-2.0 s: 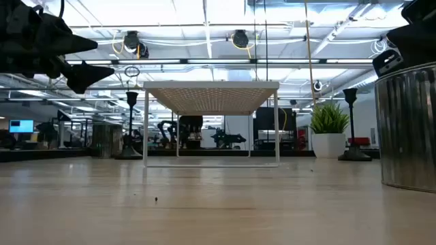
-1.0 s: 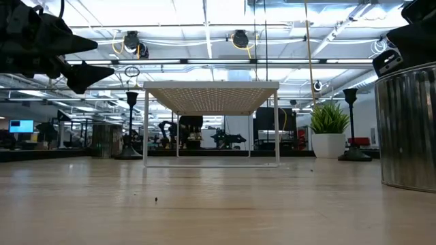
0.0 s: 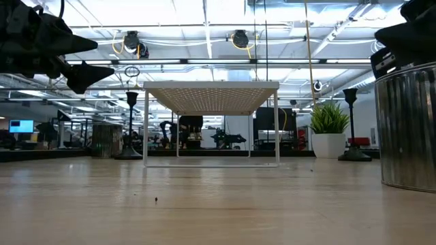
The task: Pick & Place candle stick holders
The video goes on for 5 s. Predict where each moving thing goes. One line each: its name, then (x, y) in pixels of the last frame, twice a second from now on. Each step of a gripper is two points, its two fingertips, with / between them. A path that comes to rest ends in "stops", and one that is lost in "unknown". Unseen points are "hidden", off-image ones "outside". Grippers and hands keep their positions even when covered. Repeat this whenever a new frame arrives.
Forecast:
robot's left gripper: (114, 72)/(97, 46) (114, 72)/(97, 46) (115, 63)/(97, 33) (114, 34)/outside (124, 76)/(134, 65) (125, 89)/(135, 86) (118, 95)/(132, 90) (117, 96)/(133, 90) (114, 106)/(131, 105) (115, 114)/(133, 119) (122, 120)/(141, 128)
robot's right gripper: (375, 34)/(375, 34) (375, 21)/(375, 21) stops

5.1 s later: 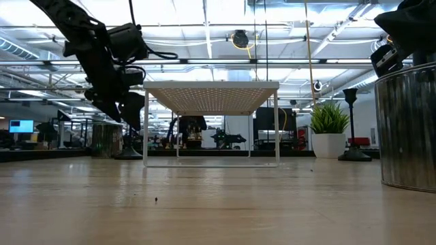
robot's left gripper: (122, 122)/(140, 130) (123, 123)/(136, 129) (127, 125)/(132, 128) (132, 128)/(132, 128) (133, 129)/(133, 129) (127, 122)/(128, 122) (127, 121)/(135, 121) (132, 122)/(143, 124) (118, 124)/(130, 124) (119, 116)/(131, 119) (128, 122)/(139, 125)
robot's right gripper: (375, 20)/(375, 20) (375, 20)/(375, 20) (375, 20)/(375, 20) (375, 20)/(375, 20) (375, 20)/(375, 20) (375, 20)/(375, 20) (375, 21)/(375, 21) (375, 21)/(375, 21) (371, 23)/(371, 23) (367, 26)/(367, 26) (366, 26)/(366, 26)

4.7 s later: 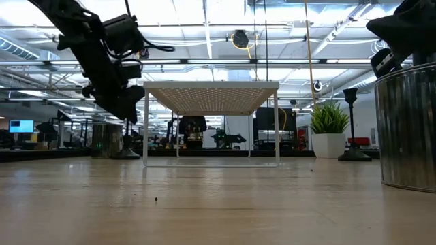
black candlestick holder: (127, 128) (127, 128) (127, 128) (130, 128) (132, 125) (135, 107) (142, 66) (152, 36) (165, 23) (178, 10) (181, 25)
robot's left gripper: (127, 120)/(138, 123) (126, 122)/(138, 125) (132, 128)/(144, 131) (132, 129)/(138, 131) (136, 131)/(137, 131) (137, 109)/(138, 109) (142, 65)/(142, 65) (161, 32)/(161, 32) (187, 2)/(188, 2) (182, 8)/(182, 7) (187, 27)/(187, 26)

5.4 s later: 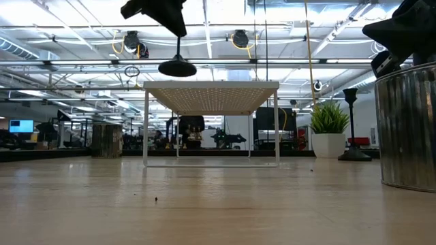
black candlestick holder: (179, 34) (185, 42) stops
robot's left gripper: (185, 38)/(185, 38) (190, 46)/(190, 46) (189, 47)/(191, 46) (188, 47)/(191, 46) (180, 51)/(188, 48) (178, 48)/(190, 43) (172, 39)/(188, 27) (129, 43)/(140, 32) (110, 29)/(122, 20) (88, 41)/(99, 25) (88, 43)/(97, 25)
robot's right gripper: (363, 30)/(363, 30) (363, 31)/(363, 31) (363, 31)/(363, 31) (363, 31)/(363, 31) (363, 31)/(363, 31) (363, 30)/(363, 30) (363, 30)/(363, 30) (363, 29)/(363, 29) (363, 10)/(363, 10) (356, 3)/(356, 3) (350, 5)/(350, 5)

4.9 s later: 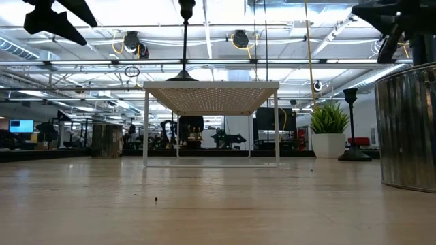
robot's right gripper: (351, 9)/(351, 9) (336, 14)/(336, 14) (337, 43)/(337, 45) (366, 90)/(370, 92) (366, 98)/(376, 101) (355, 104)/(372, 108) (343, 114)/(361, 117) (338, 119)/(355, 121) (339, 125)/(356, 126) (343, 127)/(355, 127) (347, 127)/(349, 127)

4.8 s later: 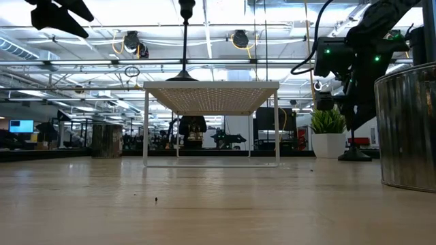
black candlestick holder: (352, 127) (352, 127) (339, 114) (311, 68) (283, 26) (250, 6) (225, 1) (216, 0) (214, 0) (210, 1) (206, 2)
robot's left gripper: (90, 37)/(94, 21) (90, 37)/(94, 21) (92, 35)/(96, 17) (103, 21)/(106, 2) (122, 3)/outside outside outside outside outside outside (210, 4)/outside
robot's right gripper: (348, 127)/(350, 127) (346, 127)/(347, 127) (333, 113)/(333, 113) (300, 66)/(301, 67) (285, 15)/(285, 15) outside outside outside outside outside outside

